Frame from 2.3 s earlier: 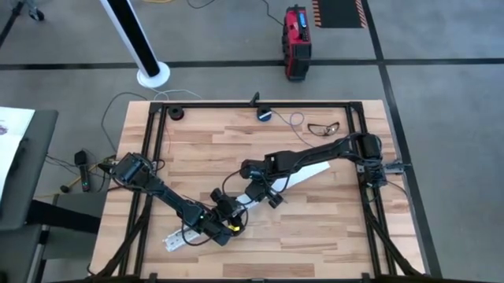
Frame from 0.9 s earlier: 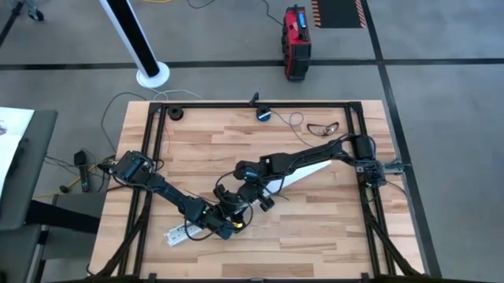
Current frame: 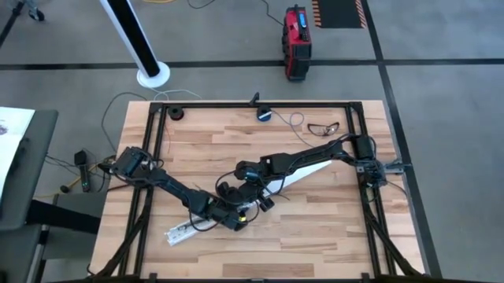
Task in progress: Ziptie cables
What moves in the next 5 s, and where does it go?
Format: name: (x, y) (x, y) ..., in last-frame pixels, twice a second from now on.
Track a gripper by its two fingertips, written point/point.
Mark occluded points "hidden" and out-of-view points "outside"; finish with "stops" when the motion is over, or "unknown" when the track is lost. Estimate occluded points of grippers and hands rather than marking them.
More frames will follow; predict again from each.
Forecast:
left gripper: (246, 211)/(240, 204) (243, 214)/(238, 208) (227, 224)/(220, 216) (228, 224)/(219, 215) (229, 224)/(221, 215) (231, 224)/(222, 216) (232, 225)/(223, 216) (232, 224)/(223, 216) (232, 224)/(223, 216) (234, 222)/(226, 215) (238, 219)/(232, 213)
right gripper: (235, 208)/(232, 205) (235, 207)/(232, 204) (235, 205)/(232, 202) (235, 205)/(232, 201) (235, 204)/(233, 201) (236, 203)/(234, 200) (238, 202)/(235, 199) (241, 200)/(238, 196) (244, 198)/(240, 194) (247, 197)/(242, 193) (249, 198)/(244, 194)

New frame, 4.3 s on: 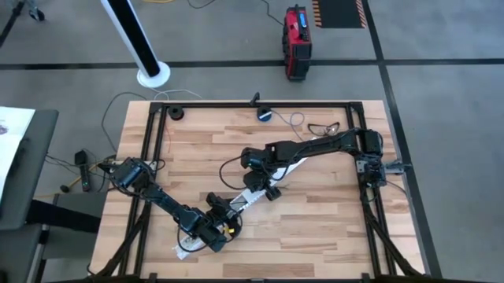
left gripper: (232, 224)/(224, 215) (236, 220)/(230, 214) (240, 217)/(235, 213) (241, 217)/(237, 213) (242, 215)/(238, 212) (243, 216)/(239, 212) (245, 217)/(241, 213) stops

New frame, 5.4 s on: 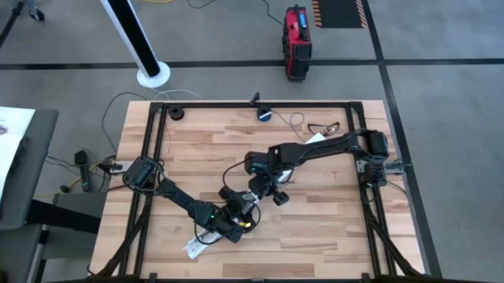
right gripper: (253, 200)/(250, 197) (252, 198)/(249, 195) (251, 196)/(248, 193) (252, 196)/(249, 193) (253, 189)/(249, 186) (253, 192)/(249, 188) (253, 193)/(248, 189) (255, 193)/(250, 188) (255, 195)/(250, 190) stops

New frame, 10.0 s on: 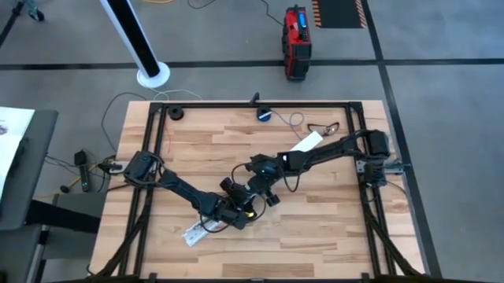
right gripper: (248, 199)/(245, 196) (247, 200)/(244, 197) (248, 197)/(245, 194) (252, 189)/(249, 186) (258, 188)/(254, 185) stops

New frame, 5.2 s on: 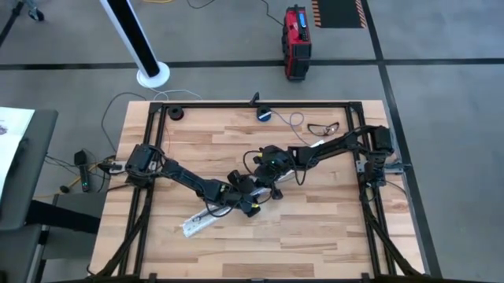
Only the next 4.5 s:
long white metal rail: (255, 187) (254, 187) (253, 187) (252, 187) (252, 186) (252, 184) (252, 183) (251, 182) (250, 179) (250, 178)
left gripper: (256, 198)/(251, 193) (248, 204)/(243, 198) (241, 210)/(235, 203) (239, 212)/(231, 202) (236, 214)/(227, 205) (235, 214)/(226, 205) (235, 213)/(227, 204) (236, 212)/(227, 203) (238, 209)/(229, 200) (239, 208)/(230, 198)
right gripper: (258, 189)/(254, 185) (257, 189)/(252, 185) (255, 190)/(251, 186) (254, 189)/(250, 186) (253, 189)/(250, 185) (252, 186)/(248, 183) (251, 186)/(247, 182) (250, 189)/(246, 185) (250, 197)/(247, 193) (248, 186)/(245, 182)

